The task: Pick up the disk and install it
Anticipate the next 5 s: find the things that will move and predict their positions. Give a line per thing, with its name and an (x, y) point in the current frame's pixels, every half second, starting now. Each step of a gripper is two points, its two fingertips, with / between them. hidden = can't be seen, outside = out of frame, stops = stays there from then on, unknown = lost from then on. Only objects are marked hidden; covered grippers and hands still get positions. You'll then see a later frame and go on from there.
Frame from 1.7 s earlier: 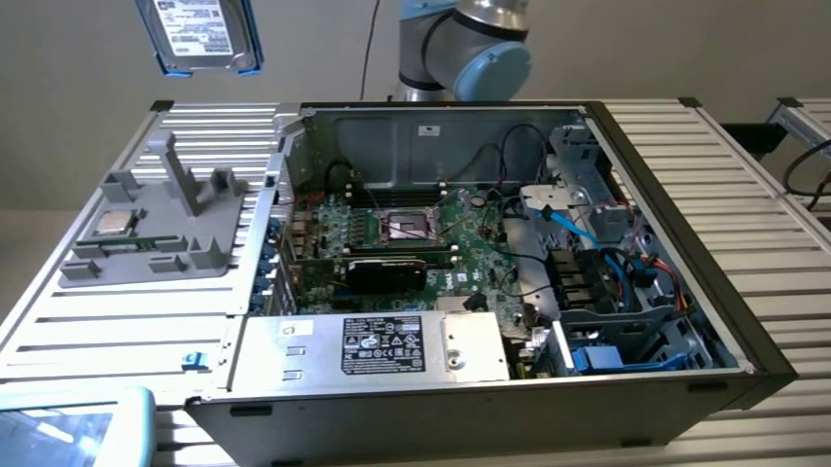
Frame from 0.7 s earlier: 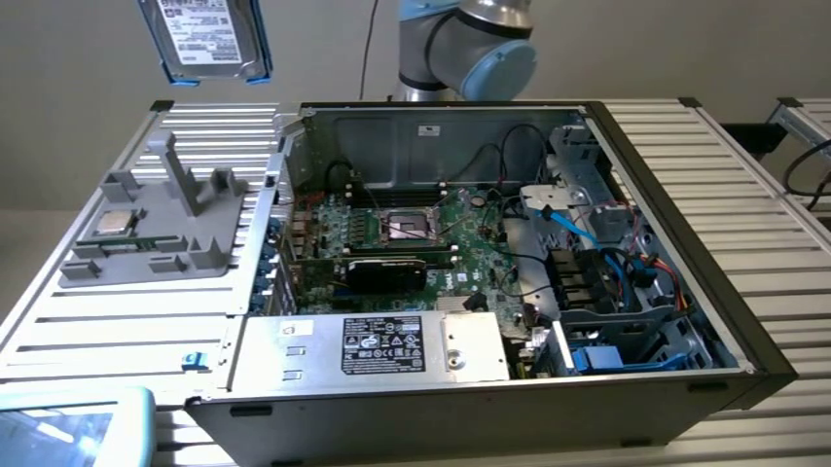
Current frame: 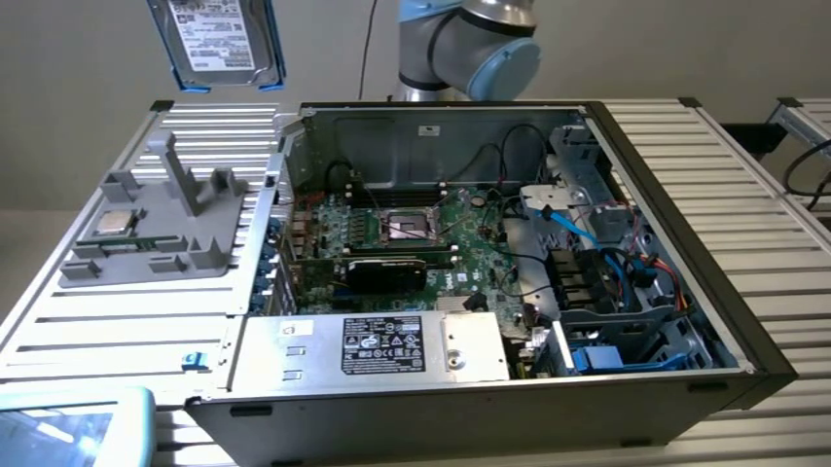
hard disk in blue caddy: (218, 31) (231, 34) (239, 35) (239, 35) (239, 35) (241, 36) (248, 37) (266, 39) (283, 42) (298, 45) (309, 49)
gripper: outside/(175, 0) outside/(191, 3) outside/(197, 4) outside/(198, 4) outside/(198, 4) outside/(197, 4) outside/(205, 7) outside/(224, 9) outside/(245, 12) (265, 2)/(261, 15) (275, 7)/(272, 20)

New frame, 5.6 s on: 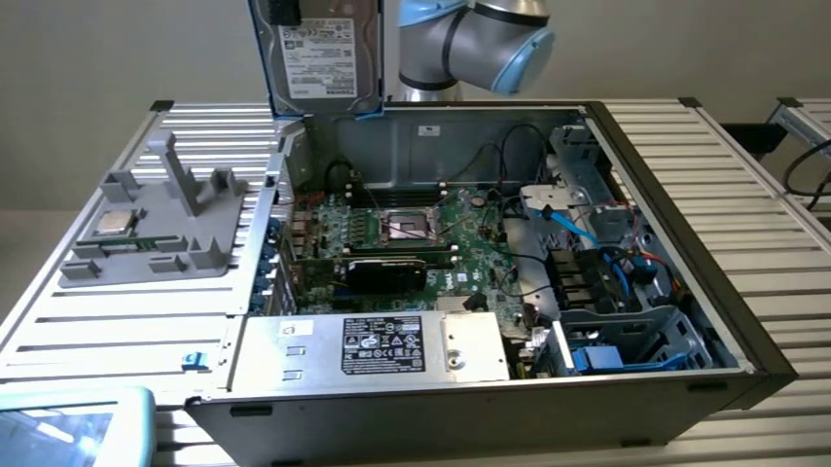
hard disk in blue caddy: (321, 52) (333, 54) (350, 54) (374, 54) (399, 54) (419, 54) (431, 56) (436, 60) (440, 66) (446, 71) (460, 76)
gripper: (290, 11)/(287, 25) (304, 13)/(302, 27) (321, 14)/(320, 28) (347, 14)/(347, 28) (370, 15)/(372, 29) (390, 15)/(393, 29) (402, 16)/(405, 31) (405, 21)/(408, 36) (407, 27)/(410, 42) (410, 33)/(413, 50) (421, 42)/(424, 60)

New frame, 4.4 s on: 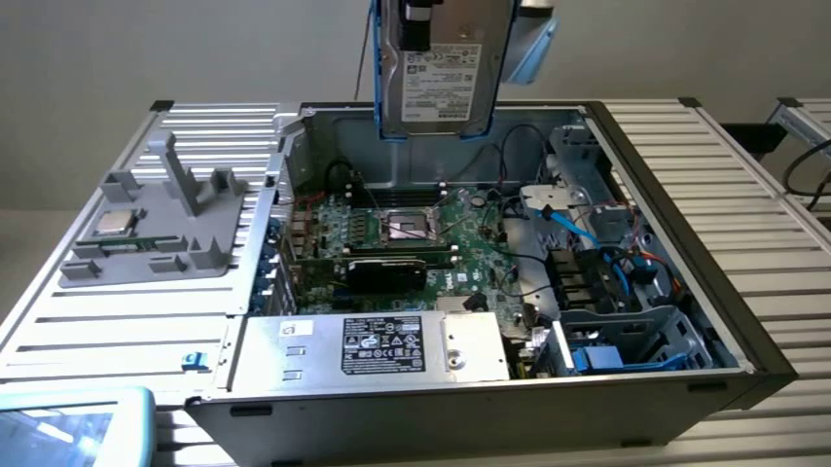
hard disk in blue caddy: (443, 70) (457, 75) (474, 79) (493, 83) (504, 86) (519, 90) (543, 93) (566, 96) (589, 99) (616, 106) (644, 114)
gripper: (409, 32)/(412, 48) (418, 41)/(422, 58) (435, 48)/(440, 66) (453, 52)/(459, 70) (462, 57)/(468, 75) (474, 63)/(482, 81) (498, 68)/(507, 87) (518, 67)/(529, 87) (539, 70)/(552, 91) (562, 76)/(577, 99) (587, 83)/(605, 107)

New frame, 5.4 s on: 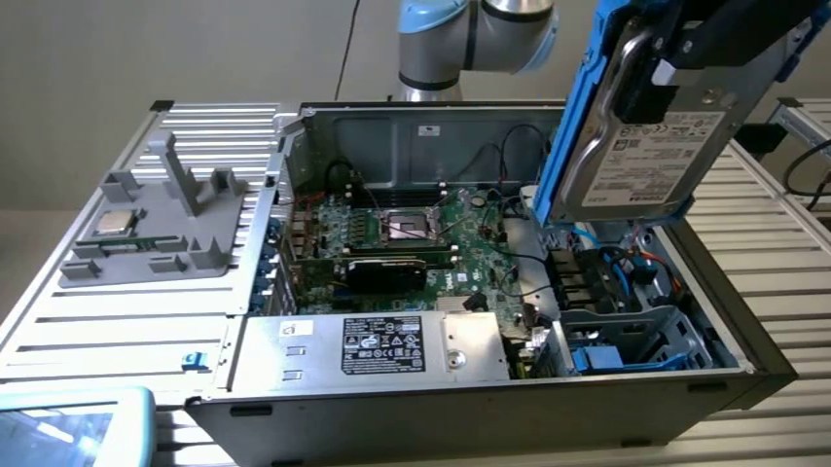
hard disk in blue caddy: (666, 121) (685, 126) (704, 131) (723, 136) (741, 141) (748, 143) (753, 145) (753, 145) (753, 145) (751, 149) (747, 158)
gripper: (612, 90)/(632, 115) (646, 98)/(670, 125) (676, 104)/(703, 132) (693, 109)/(722, 139) (705, 112)/(735, 142) (711, 114)/(741, 144) (715, 115)/(745, 145) (715, 115)/(745, 145) (715, 115)/(745, 145) (717, 116)/(747, 146) (709, 127)/(737, 157)

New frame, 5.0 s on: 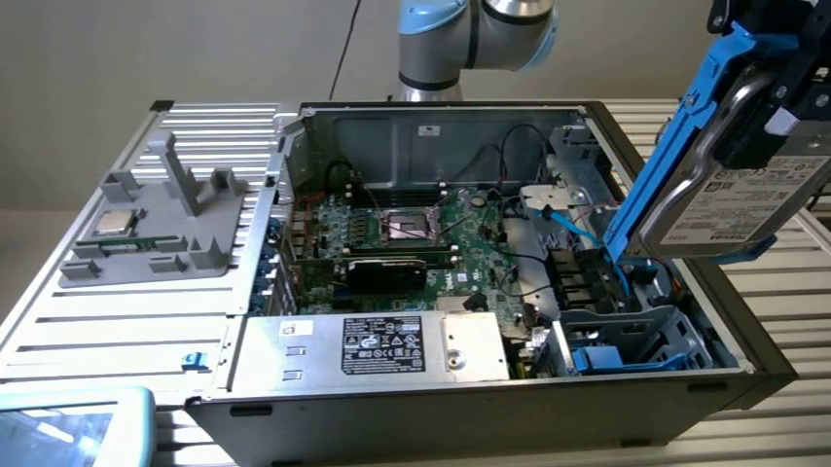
hard disk in blue caddy: (747, 158) (736, 173) (729, 186) (721, 199) (713, 212) (702, 224) (695, 234) (689, 242) (683, 249) stops
gripper: (709, 127)/(737, 157) (702, 140)/(727, 171) (695, 153)/(718, 184) (690, 167)/(711, 198) (685, 180)/(704, 211) (673, 191)/(691, 223) (666, 201)/(684, 233) (660, 210)/(677, 241) (655, 219)/(671, 250) stops

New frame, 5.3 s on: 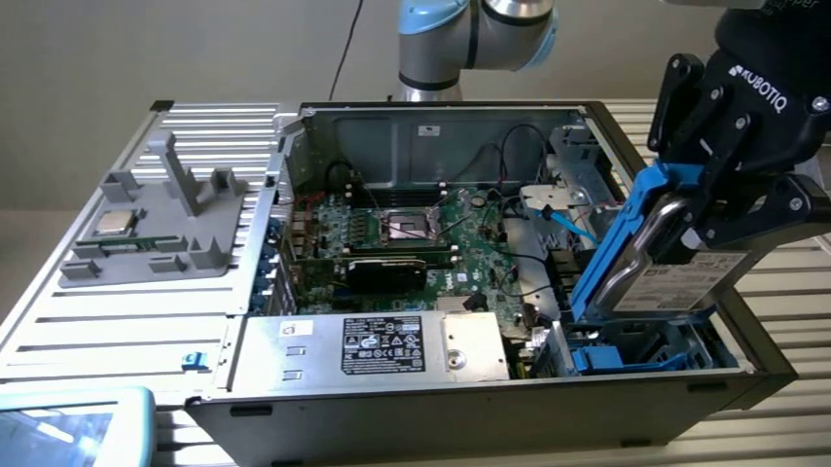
hard disk in blue caddy: (679, 252) (677, 254) (675, 256) (672, 260) (670, 264) (668, 268) (667, 272) (666, 274) stops
gripper: (651, 223)/(667, 255) (649, 224)/(666, 256) (646, 228)/(663, 259) (644, 232)/(661, 263) (643, 237)/(659, 268) (641, 240)/(657, 272) (641, 243)/(657, 275) (640, 246)/(655, 277) (638, 248)/(653, 280) stops

